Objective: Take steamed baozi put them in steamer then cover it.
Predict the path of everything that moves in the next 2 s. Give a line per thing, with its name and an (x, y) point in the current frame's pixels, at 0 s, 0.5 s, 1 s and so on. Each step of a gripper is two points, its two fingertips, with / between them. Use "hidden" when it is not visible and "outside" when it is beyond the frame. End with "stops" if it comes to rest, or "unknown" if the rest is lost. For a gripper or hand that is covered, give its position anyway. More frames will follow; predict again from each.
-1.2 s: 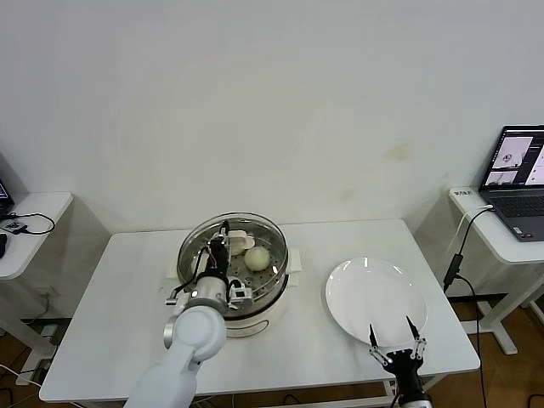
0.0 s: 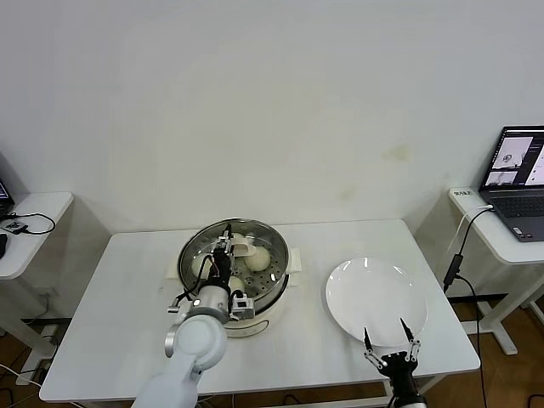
robot's left gripper: (231, 226)/(233, 234) (222, 224)/(230, 247) (196, 248)/(226, 270) (108, 304)/(152, 304) (73, 340)/(118, 335)
robot's right gripper: (404, 320)/(369, 327) (400, 321)/(365, 329) (399, 320)/(365, 329) (391, 325)/(356, 335) (378, 329)/(343, 339)

